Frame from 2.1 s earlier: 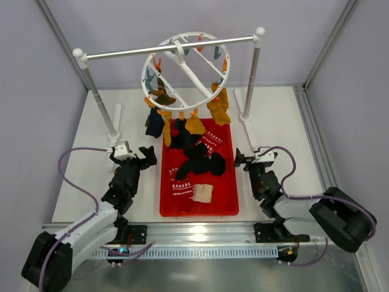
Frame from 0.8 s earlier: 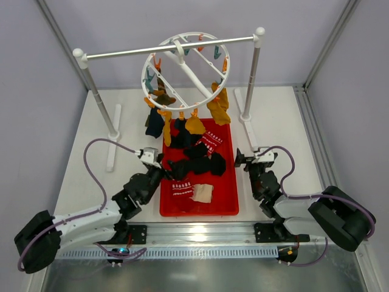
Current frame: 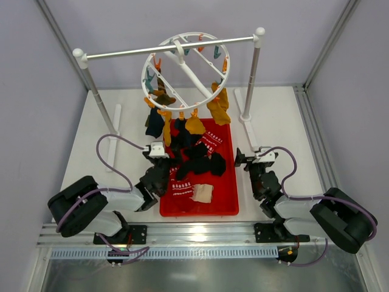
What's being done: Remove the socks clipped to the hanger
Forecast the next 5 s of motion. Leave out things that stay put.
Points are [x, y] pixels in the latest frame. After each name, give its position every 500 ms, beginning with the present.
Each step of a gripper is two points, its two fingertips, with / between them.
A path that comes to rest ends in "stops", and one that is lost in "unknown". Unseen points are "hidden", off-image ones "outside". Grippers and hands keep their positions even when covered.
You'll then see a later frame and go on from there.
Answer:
mustard yellow sock: [167, 130] [167, 130] [170, 131] [170, 136] [169, 139] [169, 142] [170, 144] [168, 146] [164, 160] [179, 171] [196, 185]
dark navy sock: [183, 131] [184, 132] [186, 132] [186, 132] [186, 132] [186, 132] [189, 131] [187, 131] [188, 130] [191, 130] [185, 131]
mustard yellow sock: [195, 125] [196, 125] [199, 124] [199, 124] [199, 124] [199, 124] [202, 123] [200, 124] [200, 123] [205, 121] [199, 124]
mustard yellow sock: [218, 113] [219, 112] [221, 110] [221, 110] [221, 110] [221, 110] [222, 108] [222, 109] [222, 110] [225, 104] [220, 110]
robot's left gripper: [161, 144]/[177, 143] [170, 143]/[170, 143] [171, 144]/[171, 144] [172, 150]/[172, 150] [167, 153]/[167, 153] [171, 156]/[171, 156] [171, 157]/[171, 157] [172, 157]/[172, 157] [171, 158]/[171, 158] [179, 164]/[180, 164] [210, 161]/[212, 163]
robot's right gripper: [238, 147]/[261, 146] [235, 149]/[258, 146] [224, 152]/[246, 145] [187, 143]/[208, 126] [151, 145]/[168, 125] [152, 138]/[172, 122] [157, 127]/[175, 115] [165, 116]/[168, 114] [156, 124]/[174, 113] [166, 141]/[188, 126] [233, 125]/[259, 121]

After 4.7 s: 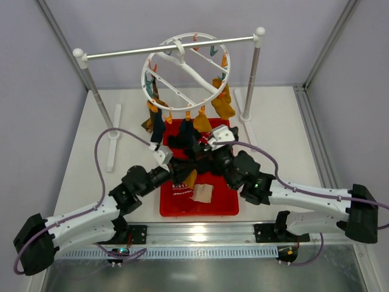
mustard yellow sock: [190, 179] [201, 191] stops
dark navy sock: [188, 132] [182, 131] [182, 131] [186, 132] [188, 132] [188, 131] [186, 133] [179, 136] [174, 138] stops
mustard yellow sock: [202, 123] [196, 125] [196, 125] [199, 124] [201, 123] [202, 123] [200, 124] [194, 129] [188, 128] [188, 126] [191, 125]
mustard yellow sock: [223, 108] [218, 112] [218, 113] [221, 111] [222, 108] [222, 108] [221, 110] [217, 115] [213, 116] [213, 115] [217, 114]
robot's left gripper: [193, 161]/[197, 165] [211, 162]/[213, 164] [193, 150]/[203, 158] [171, 146]/[192, 151] [178, 145]/[198, 149] [184, 136]/[205, 138] [191, 143]/[191, 143] [184, 150]/[184, 150] [182, 147]/[182, 147] [180, 150]/[180, 150] [180, 151]/[180, 151]
robot's right gripper: [195, 135]/[219, 123] [240, 126]/[266, 123] [234, 128]/[260, 124] [231, 129]/[257, 124] [235, 126]/[260, 122] [235, 127]/[260, 122] [229, 130]/[253, 123] [213, 139]/[234, 126] [190, 158]/[199, 136] [176, 164]/[180, 140] [171, 160]/[176, 137]

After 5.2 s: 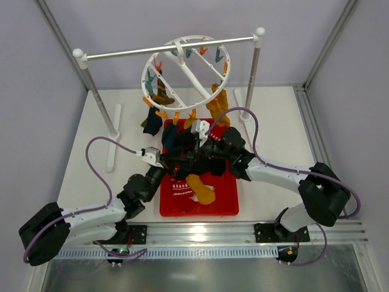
dark navy sock: [171, 139] [167, 137] [167, 137] [173, 142] [175, 144] [175, 144] [174, 145] [174, 145] [174, 144] [176, 157] [180, 166]
mustard yellow sock: [191, 125] [189, 125] [188, 125] [193, 127] [195, 124] [194, 122] [194, 124] [194, 126] [196, 129] [197, 125] [203, 120]
mustard yellow sock: [218, 114] [216, 114] [215, 117] [217, 113] [217, 114] [217, 115] [217, 115] [216, 114] [214, 114] [217, 112] [223, 106]
robot's left gripper: [178, 150]/[178, 150] [173, 147]/[173, 147] [173, 146]/[173, 146] [181, 153]/[181, 153] [182, 154]/[182, 154] [183, 154]/[183, 154] [182, 155]/[182, 155] [181, 155]/[181, 155] [182, 155]/[182, 155] [182, 155]/[182, 155] [186, 162]/[186, 162]
robot's right gripper: [169, 158]/[175, 135] [164, 153]/[173, 131] [165, 152]/[174, 130] [186, 118]/[202, 103] [192, 133]/[206, 116] [175, 144]/[187, 123] [166, 137]/[180, 120] [166, 127]/[182, 113] [167, 122]/[175, 115] [169, 117]/[173, 113] [176, 141]/[191, 123]

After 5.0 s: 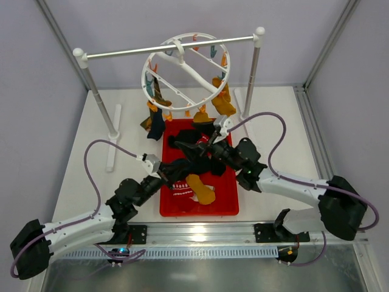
dark navy sock: [180, 166] [199, 167] [210, 167] [213, 164] stops
mustard yellow sock: [203, 120] [200, 123] [198, 125] [196, 125] [197, 125] [199, 124] [199, 124] [198, 124] [192, 128] [188, 133] [186, 136]
mustard yellow sock: [223, 106] [222, 109] [220, 111] [219, 113] [219, 111] [220, 109] [221, 110] [220, 111] [220, 110] [213, 114] [207, 114]
robot's left gripper: [186, 162]/[186, 162] [213, 168]/[213, 168] [208, 158]/[221, 172] [187, 153]/[206, 163] [190, 143]/[208, 151] [200, 135]/[219, 142] [199, 130]/[217, 135] [205, 129]/[207, 130] [201, 134]/[201, 134] [197, 143]/[197, 143] [194, 144]/[194, 144]
robot's right gripper: [176, 141]/[191, 123] [207, 137]/[227, 123] [218, 135]/[239, 124] [221, 135]/[243, 125] [227, 132]/[250, 124] [229, 133]/[250, 125] [227, 134]/[248, 124] [226, 135]/[247, 125] [217, 137]/[237, 125] [190, 136]/[205, 118] [172, 128]/[188, 112]

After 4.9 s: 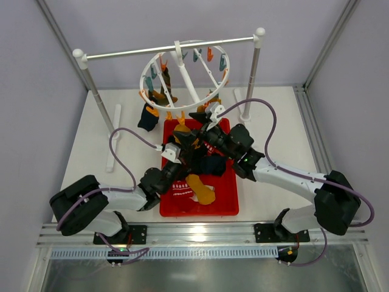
mustard yellow sock: [185, 136] [186, 137] [184, 143] [179, 138] [191, 134] [211, 144] [213, 155] stops
mustard yellow sock: [207, 114] [210, 115] [208, 114] [219, 110] [223, 107] [221, 109] [219, 112] [219, 112] [220, 111] [222, 108] [225, 101]
white round clip hanger: [185, 75] [185, 75] [185, 75] [186, 75] [186, 73] [186, 74] [186, 74] [186, 74] [186, 74] [186, 72] [186, 66]
robot's left gripper: [194, 144]/[194, 144] [195, 144]/[195, 144] [194, 146]/[194, 146] [192, 140]/[192, 140] [204, 140]/[204, 140] [219, 149]/[219, 149] [204, 145]/[221, 158] [199, 143]/[217, 154] [202, 135]/[220, 143] [210, 116]/[229, 120] [225, 109]/[226, 109]
robot's right gripper: [173, 131]/[189, 114] [170, 119]/[183, 108] [174, 112]/[179, 109] [175, 122]/[191, 109] [198, 126]/[220, 116] [225, 125]/[249, 121] [229, 125]/[253, 122] [229, 125]/[252, 122] [239, 119]/[262, 119] [243, 118]/[265, 118] [245, 120]/[267, 121]

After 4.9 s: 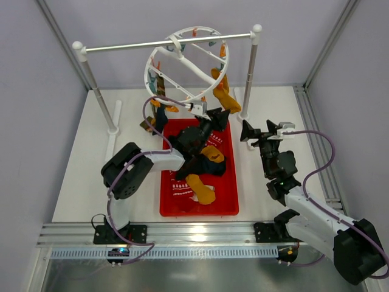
mustard yellow sock: [226, 101] [220, 103] [214, 105] [212, 108] [211, 109] [210, 112] [209, 114] [207, 116] [206, 114] [203, 111] [204, 114]
white round clip hanger: [187, 66] [184, 69] [182, 71] [182, 71] [182, 71] [182, 73] [181, 75] [181, 78] [179, 78] [181, 73] [181, 74]
robot's left gripper: [222, 108]/[229, 109] [217, 112]/[231, 115] [215, 112]/[233, 114] [211, 114]/[227, 114] [208, 116]/[226, 116] [206, 116]/[225, 115] [205, 118]/[225, 119] [203, 125]/[223, 126] [205, 118]/[226, 121] [204, 104]/[224, 108] [208, 110]/[226, 114]
robot's right gripper: [245, 120]/[268, 120] [243, 121]/[266, 121] [243, 123]/[265, 121] [242, 123]/[264, 122] [241, 124]/[263, 122] [239, 125]/[261, 123] stops

